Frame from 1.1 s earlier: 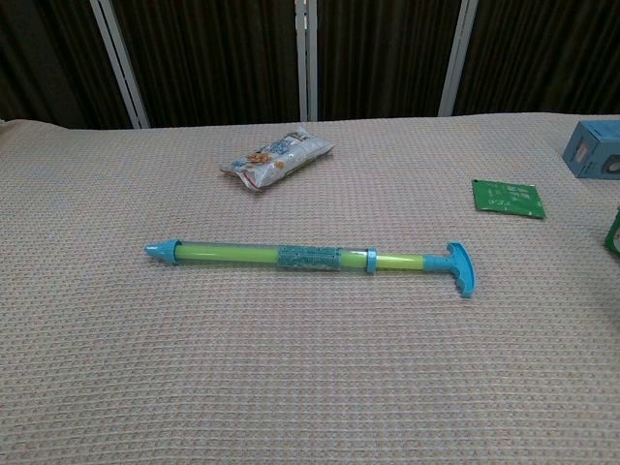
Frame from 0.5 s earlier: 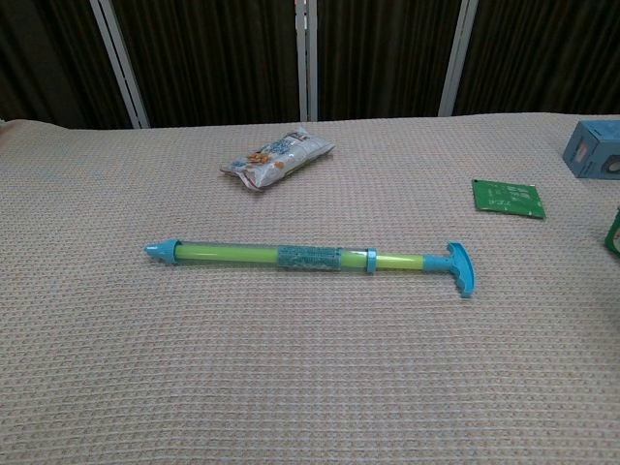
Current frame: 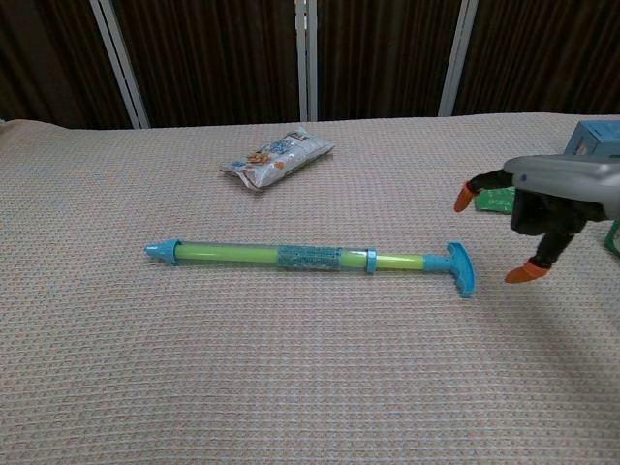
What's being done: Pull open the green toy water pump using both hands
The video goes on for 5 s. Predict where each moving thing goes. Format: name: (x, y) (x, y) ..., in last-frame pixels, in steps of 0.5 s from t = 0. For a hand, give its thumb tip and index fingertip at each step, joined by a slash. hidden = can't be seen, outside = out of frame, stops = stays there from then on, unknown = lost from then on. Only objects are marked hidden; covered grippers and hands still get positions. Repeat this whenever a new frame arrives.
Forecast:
green toy water pump: (310, 260) (310, 260) (310, 260) (308, 261) (307, 266) (313, 265) (321, 262) (323, 260) (321, 243) (321, 226) (322, 211)
left robot hand: outside outside outside outside outside (135, 280)/(171, 218) (185, 290)/(210, 246) (198, 286)/(217, 258) (174, 266)/(188, 244) (129, 258)/(141, 238) (82, 252)/(94, 232)
right robot hand: (508, 279)/(458, 208) (434, 268)/(415, 239) (425, 274)/(412, 252) (419, 271)/(411, 253) (421, 267)/(414, 250) (428, 265)/(420, 247) (433, 261)/(426, 244) (435, 257)/(428, 241) (452, 239)/(446, 222) (490, 215)/(484, 198) (524, 192)/(518, 175)

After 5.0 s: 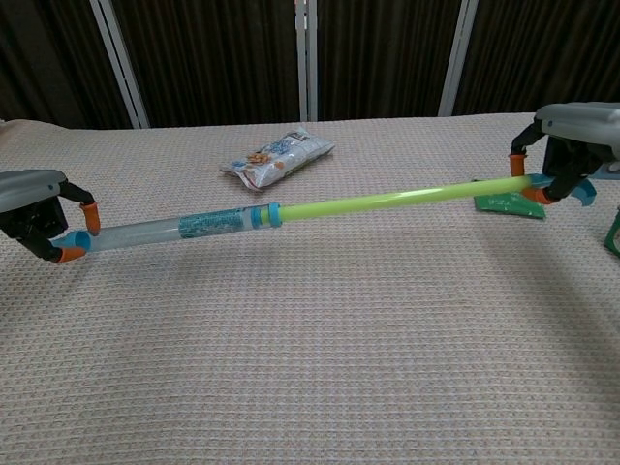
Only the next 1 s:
green toy water pump: (322, 211) (314, 207) (278, 257)
left robot hand: (82, 252)/(94, 232) (65, 248)/(77, 229) (45, 271)/(82, 183)
right robot hand: (524, 192)/(518, 175) (524, 190)/(519, 172) (541, 228)/(500, 140)

